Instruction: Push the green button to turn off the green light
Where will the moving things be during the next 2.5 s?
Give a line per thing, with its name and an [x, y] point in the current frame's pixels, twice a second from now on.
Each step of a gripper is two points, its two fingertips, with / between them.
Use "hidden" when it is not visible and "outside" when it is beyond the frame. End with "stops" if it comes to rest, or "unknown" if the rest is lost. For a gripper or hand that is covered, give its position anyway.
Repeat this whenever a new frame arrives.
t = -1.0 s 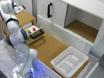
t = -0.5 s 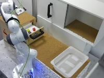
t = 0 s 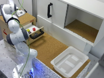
gripper: [14, 19]/[13, 20] [13, 20]/[13, 20] [13, 21]/[13, 21] [14, 22]/[14, 22] [14, 19]/[14, 19] [15, 16]/[15, 16]

